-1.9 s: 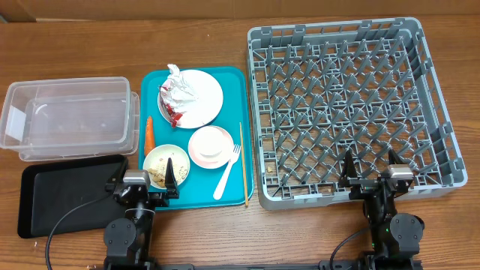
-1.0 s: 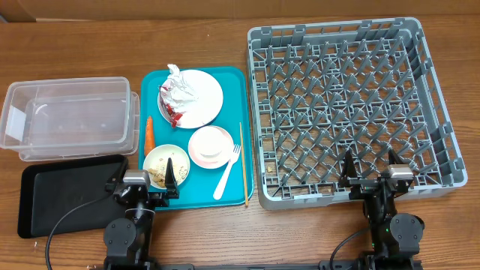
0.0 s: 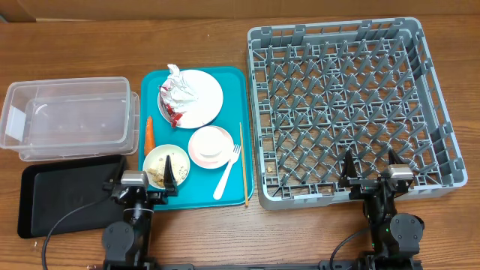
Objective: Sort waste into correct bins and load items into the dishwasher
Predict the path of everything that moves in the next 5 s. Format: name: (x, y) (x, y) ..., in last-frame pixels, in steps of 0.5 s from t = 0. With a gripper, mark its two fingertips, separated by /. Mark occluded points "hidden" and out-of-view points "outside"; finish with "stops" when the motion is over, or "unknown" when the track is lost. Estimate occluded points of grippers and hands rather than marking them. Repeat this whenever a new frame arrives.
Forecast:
crumpled white napkin: (179, 89) (179, 89) (179, 89) (180, 92) (177, 86) (133, 93) (47, 126) (49, 129) (51, 131) stops
robot's left gripper: (126, 155)/(167, 156) (103, 94)/(155, 99) (156, 74)/(193, 76) (167, 87)/(191, 82) (176, 73)/(176, 73) (121, 72)/(121, 72) (33, 107)/(34, 107) (22, 121)/(49, 96) (112, 76)/(145, 59) (166, 103)/(200, 96) (168, 110)/(192, 104)

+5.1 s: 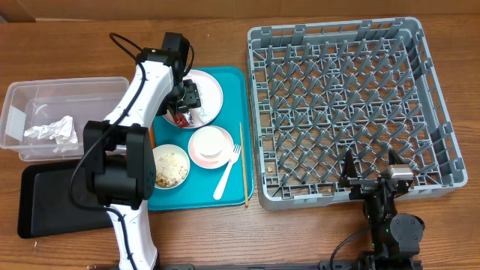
red foil wrapper: (179, 110) (179, 110) (181, 113) (132, 79) (98, 110) (85, 123) (84, 121) (84, 120) (84, 120) hidden (84, 120)
thin white tissue: (192, 101) (192, 101) (192, 101) (192, 101) (192, 101) (192, 101) (192, 101) (193, 99) (196, 96) (152, 90) (115, 109)
robot's left gripper: (167, 112)/(191, 106) (166, 112)/(190, 106) (174, 114)/(174, 114) (126, 73)/(126, 73) (73, 122)/(77, 119) (62, 102)/(94, 82) (178, 72)/(210, 66) (183, 97)/(211, 86) (195, 99)/(196, 99) (144, 67)/(144, 67) (99, 97)/(99, 97)

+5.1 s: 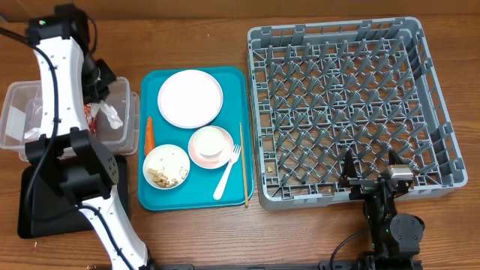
thin white tissue: (109, 114) (101, 120) stops
robot's left gripper: (103, 102)/(103, 102) (81, 120)/(106, 106) (97, 110)/(121, 98) (183, 134)/(202, 136) (184, 162)/(210, 167) (169, 171)/(189, 172) (175, 173)/(191, 174) (177, 168)/(194, 170) (181, 170)/(192, 171) (184, 171)/(192, 172) (187, 173)/(188, 173)

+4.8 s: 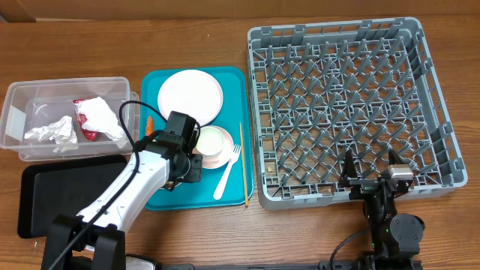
white bowl: (167, 167) (159, 171) (126, 172) (93, 172) (73, 174) (62, 170) (63, 159) (67, 157) (72, 162) (76, 169) (121, 159)
rice and peanut scraps: (166, 172) (158, 176) (125, 177) (93, 177) (74, 186) (72, 203) (77, 201) stops
robot's left gripper: (186, 173)/(190, 173) (180, 174)/(180, 174) (173, 157)/(173, 157) (124, 155)/(124, 154) (86, 163)/(87, 163) (62, 165)/(62, 165) (63, 156)/(63, 156) (67, 156)/(67, 156) (66, 155)/(66, 155) (74, 159)/(74, 159) (116, 147)/(116, 147)

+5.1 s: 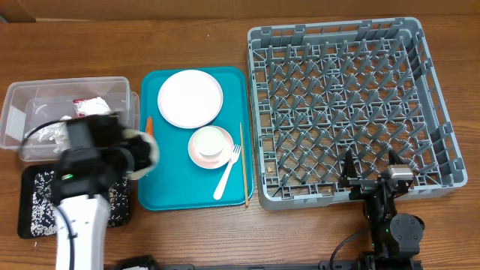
white bowl: (135, 154) (178, 178) stops
robot's left gripper: (142, 146)/(142, 146) (199, 177)/(199, 177) (182, 154)/(206, 154) (139, 140)/(156, 135) (144, 147)/(156, 143) (145, 145)/(158, 141) (149, 145)/(152, 145) (149, 126)/(153, 125) (99, 170)/(104, 166) (67, 201)/(68, 195) (74, 216)/(79, 193)

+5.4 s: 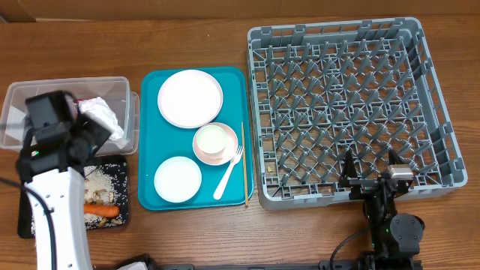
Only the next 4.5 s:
white cup: (212, 140) (212, 140) (212, 140) (215, 137) (211, 100) (230, 90) (249, 91) (261, 92) (271, 91) (280, 91)
robot's left gripper: (85, 148)/(101, 129) (182, 118)/(197, 114) (196, 135)/(208, 132) (202, 140)/(202, 140) (190, 104)/(190, 104) (219, 86)/(219, 86) (231, 87)/(231, 87) (246, 81)/(246, 81) (257, 84)/(257, 84) (265, 84)/(265, 84)
robot's right gripper: (348, 154)/(390, 152) (348, 154)/(390, 152) (348, 154)/(390, 152) (348, 154)/(390, 152) (348, 154)/(390, 152) (354, 152)/(397, 152) (336, 157)/(375, 145) (308, 109)/(333, 86) (298, 125)/(297, 99) (296, 121)/(298, 94)

